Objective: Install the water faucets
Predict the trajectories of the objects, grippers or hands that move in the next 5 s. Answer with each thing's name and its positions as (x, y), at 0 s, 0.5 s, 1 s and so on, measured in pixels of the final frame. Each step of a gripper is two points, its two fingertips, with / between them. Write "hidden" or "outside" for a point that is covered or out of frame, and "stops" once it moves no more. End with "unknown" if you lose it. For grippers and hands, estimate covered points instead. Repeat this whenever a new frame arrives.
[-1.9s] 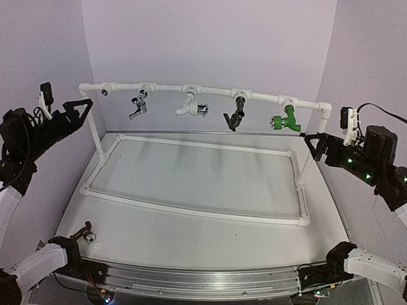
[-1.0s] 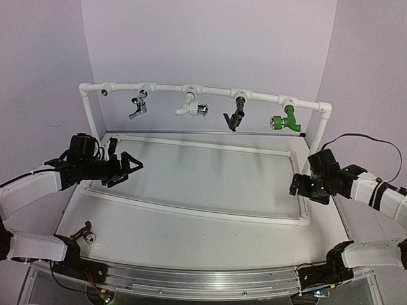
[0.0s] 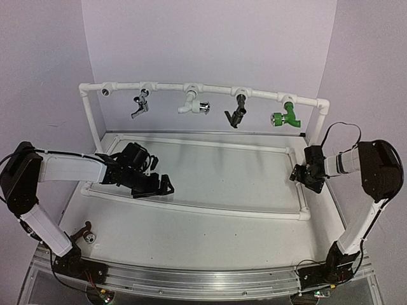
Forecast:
white pipe frame with mounted faucets: (204, 150) (207, 146) (210, 141) (212, 139) (217, 146) (221, 148) (221, 148) (221, 148) (221, 148) (219, 150) (212, 158)
left gripper: (174, 191)/(172, 188) (174, 190)/(172, 187) (174, 189)/(172, 186) (180, 193)/(179, 189) (205, 204)/(205, 200) (222, 200)/(221, 196) (198, 187)/(196, 183) (146, 180)/(145, 176) (121, 184)/(124, 181) (112, 205)/(128, 202) (114, 221)/(125, 220)
right gripper: (290, 179)/(292, 176) (287, 177)/(289, 174) (284, 174)/(286, 171) (288, 173)/(290, 170) (295, 170)/(297, 167) (290, 168)/(292, 165) (261, 171)/(263, 168) (239, 183)/(241, 180) (232, 186)/(233, 183) stops

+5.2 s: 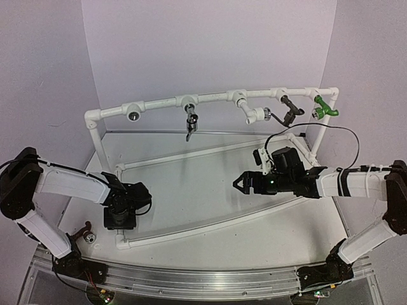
brown faucet: (85, 233) (85, 233) (85, 233) (85, 233) (87, 232) (88, 226) (79, 194) (76, 146) (92, 133) (104, 153) (105, 159)
left gripper: (115, 227)/(124, 227) (104, 217)/(126, 204) (80, 226)/(100, 201) (75, 234)/(93, 214) (81, 233)/(93, 219) (85, 227)/(91, 220) (80, 195)/(81, 189) (81, 147)/(76, 144) (97, 135)/(93, 132) (108, 154)/(105, 152) (109, 162)/(106, 158)
right gripper: (233, 185)/(234, 182) (232, 185)/(234, 183) (231, 188)/(233, 185) (232, 190)/(234, 188) (231, 192)/(232, 190) (229, 193)/(231, 191) (226, 193)/(228, 190) (214, 196)/(216, 193) (178, 204)/(182, 199) (125, 187)/(136, 178) (103, 156)/(118, 147)

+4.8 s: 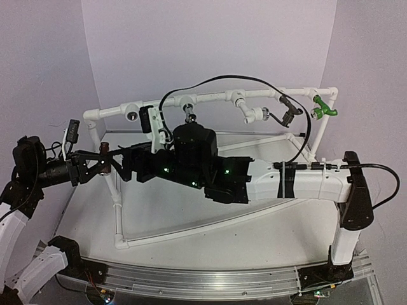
brown faucet: (105, 159) hidden hidden (157, 198) (190, 192) (189, 193) (184, 193) (183, 189) (180, 185) stops
left gripper: (108, 160)/(105, 157) (110, 164)/(107, 159) (111, 169)/(108, 161) (114, 168)/(112, 163) (148, 175)/(148, 162) (174, 180)/(175, 165) (183, 176)/(184, 169) (182, 173)/(183, 166) (179, 169)/(180, 162) (178, 168)/(179, 162) (169, 169)/(172, 157)
right gripper: (103, 156)/(119, 147) (103, 156)/(115, 147) (102, 155)/(112, 148) (141, 184)/(146, 178) (189, 189)/(193, 180) (188, 192)/(191, 181) (183, 192)/(186, 182) (178, 188)/(184, 179) (173, 184)/(182, 178) (170, 182)/(179, 176) (174, 181)/(181, 176)

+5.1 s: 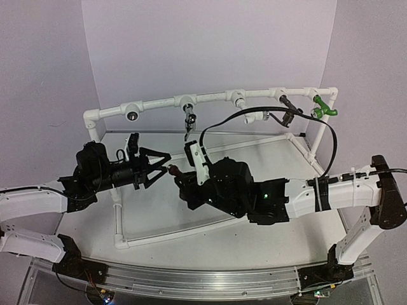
brown faucet: (181, 181) (255, 182) (284, 189) (293, 202) (291, 203) (289, 195) (293, 183) (263, 194) (244, 194) (214, 194) (199, 189)
left gripper: (167, 170)/(170, 156) (145, 172)/(143, 168) (133, 195)/(135, 190) (120, 219)/(133, 213) (117, 227)/(128, 222) (121, 228)/(130, 224) (123, 229)/(132, 226) (124, 233)/(134, 231) (123, 245)/(141, 248) (148, 161)/(146, 157) (115, 134)/(113, 129)
right gripper: (175, 181)/(182, 175) (250, 178)/(256, 174) (280, 184)/(286, 181) (289, 198)/(295, 195) (287, 200)/(293, 197) (285, 192)/(291, 189) (288, 179)/(294, 176) (258, 191)/(263, 186) (238, 191)/(243, 187) (207, 191)/(212, 186) (191, 186)/(196, 181)

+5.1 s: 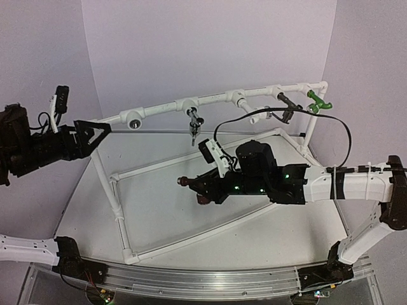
brown faucet: (196, 189) (171, 184) (160, 178) (152, 157) (145, 144) (140, 138) (134, 144) (137, 144) (141, 142) hidden hidden
left gripper: (111, 130)/(109, 125) (100, 88)/(98, 84) (118, 88)/(117, 83) (121, 96)/(120, 92) (128, 105)/(127, 101) (127, 105)/(127, 101) (125, 103)/(124, 99) (110, 102)/(109, 98) (98, 130)/(95, 126) (103, 150)/(97, 145) (105, 153)/(95, 149)
right gripper: (189, 186)/(193, 180) (162, 181)/(167, 175) (150, 175)/(156, 169) (145, 156)/(153, 150) (139, 145)/(148, 140) (135, 138)/(144, 133) (129, 143)/(138, 138) (132, 145)/(141, 140) (136, 138)/(145, 134) (136, 134)/(145, 130) (136, 134)/(145, 130)

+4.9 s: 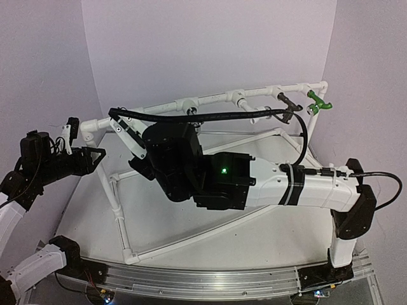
right gripper: (136, 134)/(145, 130) (134, 134)/(143, 130) (135, 132)/(144, 128) (133, 132)/(141, 128) (131, 132)/(140, 128) (132, 131)/(140, 129) (132, 130)/(141, 129) (131, 129)/(141, 129) (131, 127)/(141, 127) (128, 125)/(140, 123) (127, 135)/(146, 134)

